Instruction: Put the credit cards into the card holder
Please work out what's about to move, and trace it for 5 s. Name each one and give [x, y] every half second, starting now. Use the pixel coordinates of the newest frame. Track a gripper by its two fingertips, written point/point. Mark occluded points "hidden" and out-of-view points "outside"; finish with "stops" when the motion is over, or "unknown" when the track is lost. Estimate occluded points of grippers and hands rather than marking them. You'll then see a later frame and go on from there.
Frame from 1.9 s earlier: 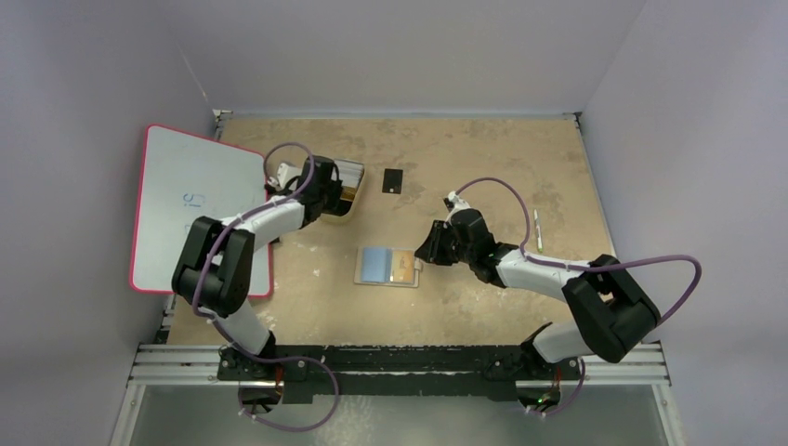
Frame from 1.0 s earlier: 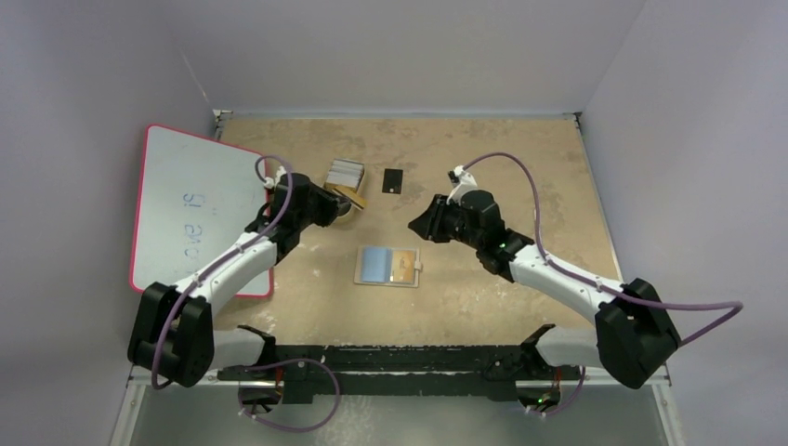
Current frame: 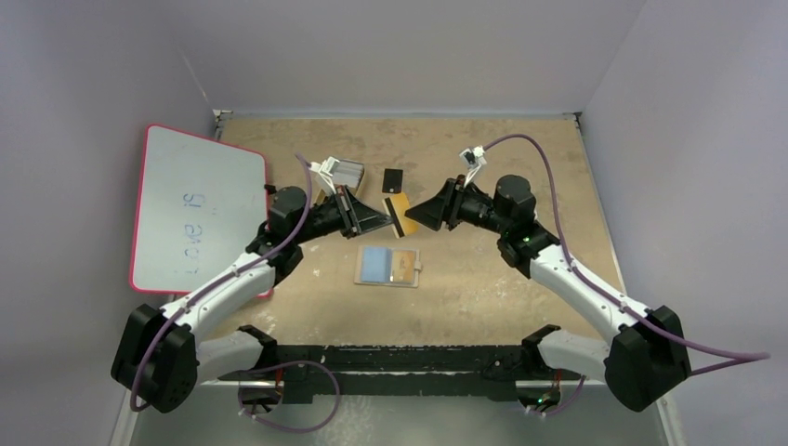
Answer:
gold card with black stripe: [400, 214] [401, 224] [402, 236] [401, 248] [399, 256] [399, 262] [397, 263] [396, 262] [400, 262] stops
robot's left gripper: [391, 219]/[392, 219] [394, 227]/[395, 226] [361, 238]/[379, 232] [347, 256]/[363, 251] [350, 268]/[360, 265] [357, 271]/[362, 269] [358, 272]/[362, 270] [361, 273]/[365, 271] [366, 274]/[370, 271] stops
robot's right gripper: [407, 211]/[415, 207] [411, 212]/[411, 212] [416, 228]/[416, 228] [405, 238]/[405, 238] [402, 247]/[402, 247] [404, 252]/[404, 252] [401, 256]/[401, 256] [399, 254]/[399, 254] [406, 254]/[406, 254] [406, 254]/[406, 254] [397, 250]/[406, 253]

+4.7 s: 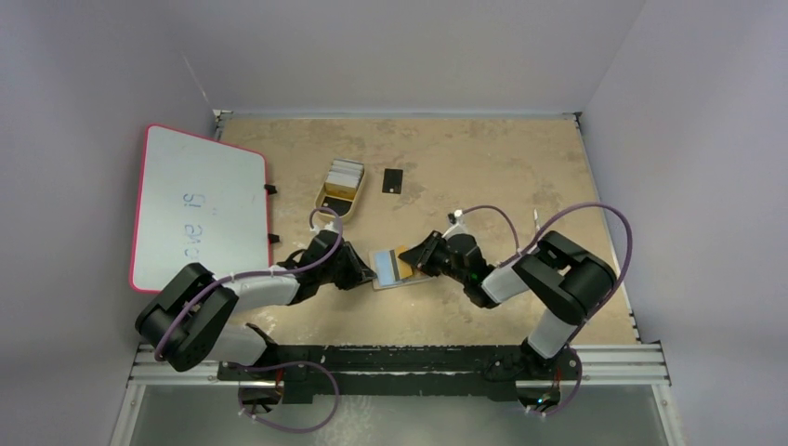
robot's left gripper: [371, 277]/[375, 274] [371, 277]/[375, 274] [370, 273]/[375, 270] [371, 271]/[376, 269] [370, 267]/[376, 264] [371, 268]/[376, 265] [369, 258]/[377, 255] [381, 174]/[402, 169] [380, 182]/[404, 180] [382, 184]/[401, 184] [405, 202]/[416, 202]
robot's right gripper: [400, 255]/[402, 256] [401, 250]/[414, 254] [398, 253]/[409, 255] [384, 261]/[394, 261] [387, 255]/[400, 256] [387, 259]/[397, 259] [392, 255]/[404, 256] [416, 225]/[437, 228] [433, 228]/[456, 231] [439, 232]/[462, 236] [449, 224]/[471, 231]

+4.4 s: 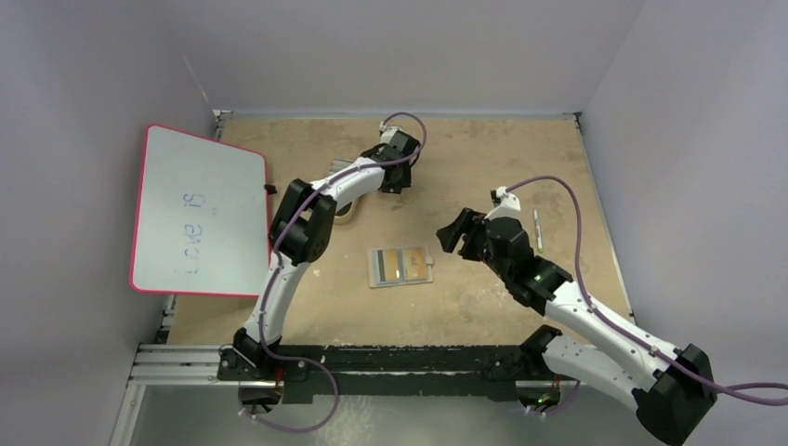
black card: [393, 181] hidden [403, 182] [403, 182] [411, 196] [427, 211] stops
robot's left gripper: [379, 184]/[400, 183] [399, 195]/[411, 195] [393, 182]/[409, 180] [395, 167]/[412, 167] [398, 188]/[413, 186] [401, 207]/[410, 205] [409, 204]/[410, 204] [416, 208]/[417, 207] [399, 215]/[407, 213] [329, 176]/[353, 163] [348, 221]/[367, 218]
robot's right gripper: [439, 231]/[462, 236] [447, 227]/[469, 233] [445, 218]/[466, 225] [446, 218]/[466, 225] [447, 218]/[467, 224] [446, 214]/[464, 222] [439, 208]/[455, 218] [423, 203]/[436, 213] [424, 198]/[438, 205] [435, 202]/[451, 206] [423, 243]/[435, 244]

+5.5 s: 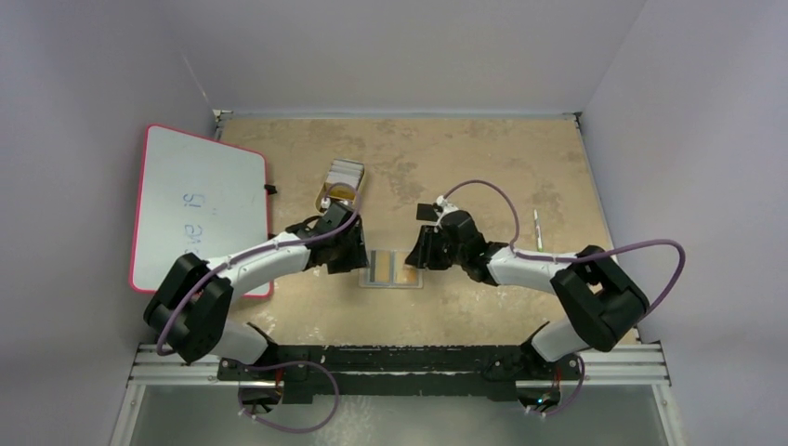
gold card with black stripe: [380, 266] [374, 267] [369, 269] [352, 269] [351, 270] [349, 271] [348, 268] [355, 269] hidden hidden hidden
beige card holder with blue sleeves: [392, 269] [385, 270] [378, 270] [362, 275] [361, 276] [359, 277] [357, 275] [365, 277] [370, 278] [374, 278] [384, 284]
robot's left gripper: [350, 268]/[367, 264] [336, 261]/[352, 256] [330, 263]/[346, 257] [325, 261]/[340, 256] [326, 266]/[341, 261] [326, 270]/[341, 265] [329, 264]/[342, 260] [318, 265]/[332, 260] [323, 270]/[338, 265] [347, 272]/[361, 265] [371, 273]/[381, 264]
robot's right gripper: [406, 260]/[416, 260] [399, 269]/[410, 267] [393, 267]/[407, 263] [380, 274]/[391, 268] [384, 278]/[393, 271] [378, 287]/[387, 277] [380, 286]/[384, 281] [383, 275]/[383, 275] [379, 264]/[379, 264] [385, 263]/[385, 263] [393, 270]/[393, 270]

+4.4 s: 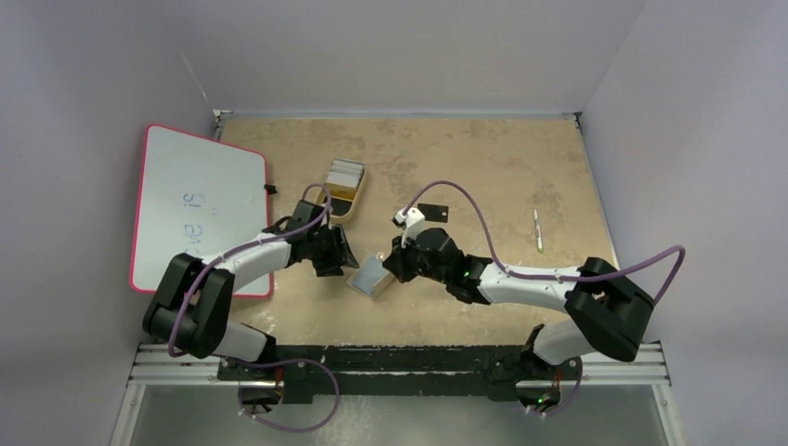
beige card holder with blue sleeves: [372, 277] [382, 283] [392, 289] [402, 294] [407, 297] [410, 298] [387, 273] [372, 254] [379, 254] [387, 255] [391, 254]
robot's left gripper: [343, 272]/[358, 265] [365, 276]/[377, 267] [370, 269]/[383, 261] [368, 279]/[382, 273] [385, 287]/[392, 282] [388, 285]/[389, 285] [388, 271]/[389, 270] [371, 268]/[376, 266] [347, 256]/[365, 248] [342, 248]/[364, 241] [358, 254]/[377, 245]
robot's right gripper: [384, 262]/[384, 262] [390, 269]/[390, 269] [401, 270]/[401, 270] [403, 271]/[403, 271] [403, 271]/[403, 271] [404, 271]/[404, 271] [380, 242]/[380, 242] [391, 247]/[391, 247] [417, 260]/[417, 260] stops

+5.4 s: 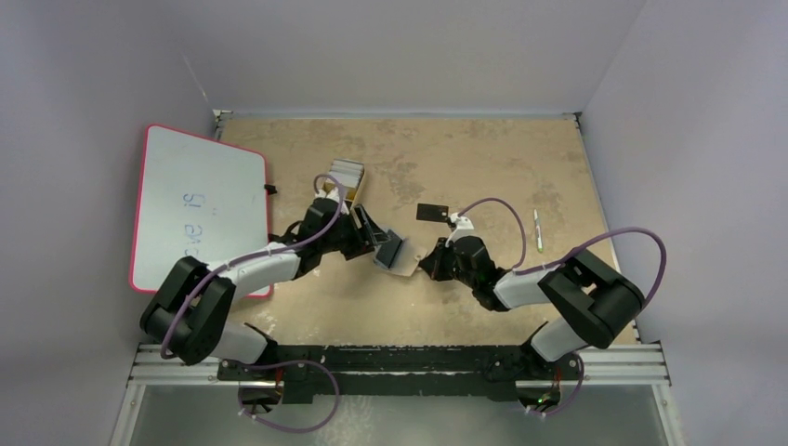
beige card holder with blue sleeves: [396, 254] [401, 256] [401, 255] [401, 255] [404, 256] [409, 260] [413, 262] stops
robot's left gripper: [375, 248]/[391, 239] [391, 254]/[403, 247] [391, 248]/[398, 246] [395, 246]/[401, 244] [400, 249]/[404, 248] [391, 249]/[395, 248] [394, 257]/[399, 256] [403, 251]/[408, 250] [414, 255]/[419, 254] [413, 253]/[418, 252] [398, 251]/[406, 250]
robot's right gripper: [420, 263]/[420, 263] [418, 262]/[418, 262] [416, 258]/[416, 258] [415, 255]/[415, 255] [417, 254]/[417, 254] [412, 246]/[414, 245] [414, 253]/[419, 252] [426, 244]/[435, 246] [437, 251]/[443, 254] [436, 255]/[439, 256] [430, 255]/[433, 256]

